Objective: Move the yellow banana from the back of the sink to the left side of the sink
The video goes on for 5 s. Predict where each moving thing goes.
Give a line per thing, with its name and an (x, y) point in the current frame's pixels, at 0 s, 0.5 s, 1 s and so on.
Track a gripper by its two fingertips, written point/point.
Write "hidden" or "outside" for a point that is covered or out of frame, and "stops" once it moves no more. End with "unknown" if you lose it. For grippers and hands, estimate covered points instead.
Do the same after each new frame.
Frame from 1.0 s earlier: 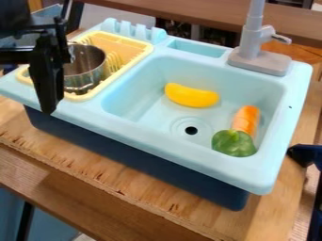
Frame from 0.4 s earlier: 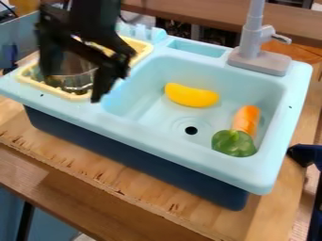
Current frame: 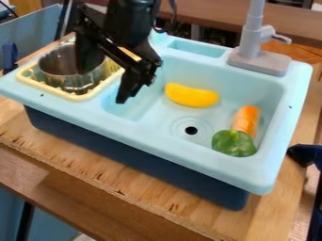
yellow banana: (192, 96) (192, 96) (192, 96) (192, 96) (192, 96) (192, 96) (191, 96) (189, 97) (185, 99) (162, 95) (144, 105)
black robot gripper: (86, 72)/(120, 102) (78, 81)/(101, 104) (105, 75)/(124, 98) (134, 71)/(149, 96) (152, 79)/(163, 104) (167, 88)/(176, 113) (173, 87)/(182, 113) (175, 87)/(183, 112) (178, 97)/(184, 116) (162, 92)/(171, 108) (144, 101)/(160, 114)

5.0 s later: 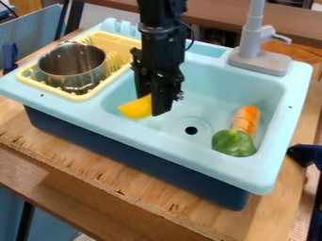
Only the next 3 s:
yellow banana: (144, 105) (154, 110) (157, 109) stops
black robot gripper: (144, 101)/(160, 114) (153, 108)/(169, 117) (150, 99)/(170, 109) (136, 75)/(165, 87) (112, 63)/(152, 73) (108, 63)/(148, 72) (108, 63)/(148, 72)

